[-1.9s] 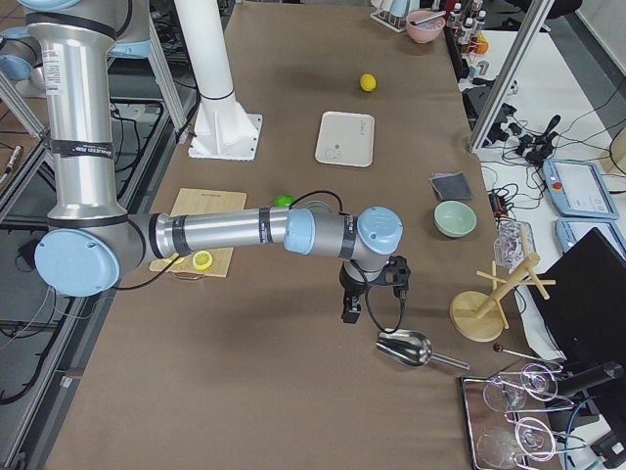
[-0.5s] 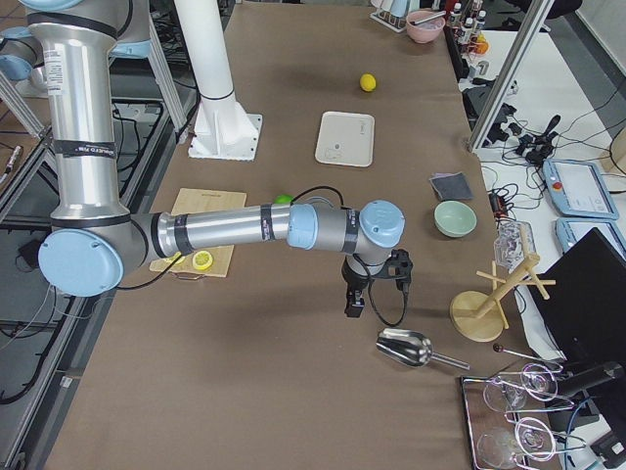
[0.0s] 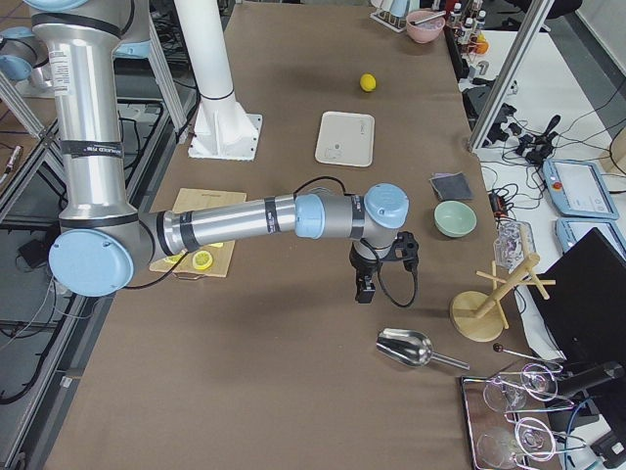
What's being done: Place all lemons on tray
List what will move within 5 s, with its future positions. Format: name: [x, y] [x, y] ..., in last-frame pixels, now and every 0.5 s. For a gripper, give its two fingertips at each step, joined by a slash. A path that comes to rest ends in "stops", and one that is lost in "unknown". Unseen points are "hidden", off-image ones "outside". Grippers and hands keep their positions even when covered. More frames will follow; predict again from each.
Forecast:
left gripper: [363, 303]/[367, 296] [368, 278]/[370, 272] [369, 260]/[370, 254] [363, 254]/[364, 248] [357, 247]/[358, 241] [340, 231]/[342, 226] [318, 216]/[321, 211] [296, 208]/[298, 203] [286, 207]/[290, 201] stops
right gripper: outside outside outside outside [372, 29]/[383, 23] [376, 52]/[388, 46] [382, 60]/[395, 54] [385, 64]/[397, 58] [385, 67]/[398, 61] stops

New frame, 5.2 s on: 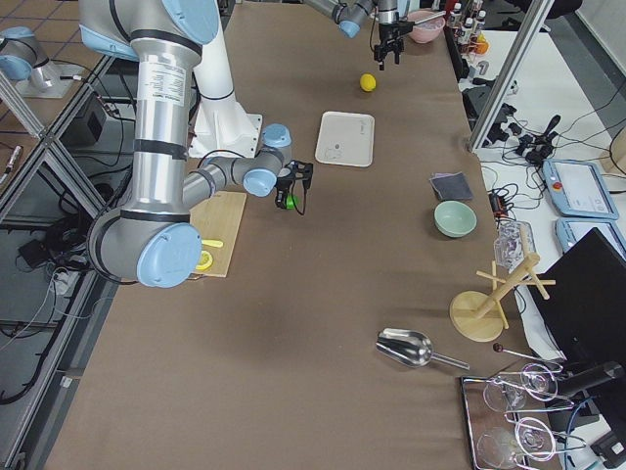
yellow lemon: [368, 82] [368, 82] [368, 82] [368, 82] [366, 83] hidden hidden hidden hidden [346, 121] [346, 121]
green lemon: [287, 202] [305, 179] [317, 165] [327, 153] [331, 145] [337, 146] [344, 147] [350, 148] stops
left gripper: [282, 209]/[287, 200] [298, 185]/[303, 177] [309, 172]/[314, 164] [320, 160]/[324, 152] [324, 151]/[328, 144] [331, 152]/[335, 144] [339, 153]/[342, 144] [346, 154]/[349, 145] [349, 149]/[351, 141] [352, 146]/[354, 138] [368, 172]/[369, 165]
right gripper: [381, 70]/[397, 65] [373, 75]/[391, 69] [365, 80]/[383, 74] [357, 84]/[375, 79] [358, 85]/[372, 79] [353, 96]/[367, 90] [347, 107]/[361, 102] [341, 119]/[355, 114] [341, 113]/[356, 108] [342, 105]/[358, 100] [378, 79]/[391, 69]

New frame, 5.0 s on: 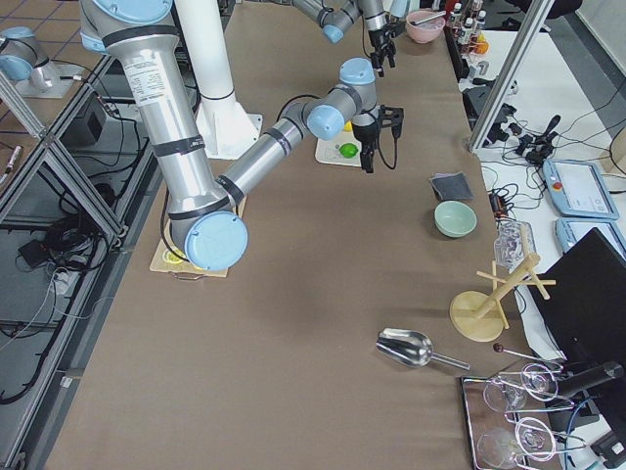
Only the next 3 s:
left gripper: [369, 173]/[370, 166] [379, 204]/[379, 198] [366, 246]/[367, 239] [350, 288]/[353, 282] [346, 302]/[348, 295] [345, 305]/[347, 298] [344, 308]/[346, 302]
right gripper: [380, 77]/[393, 68] [390, 61]/[399, 50] outside outside outside outside outside

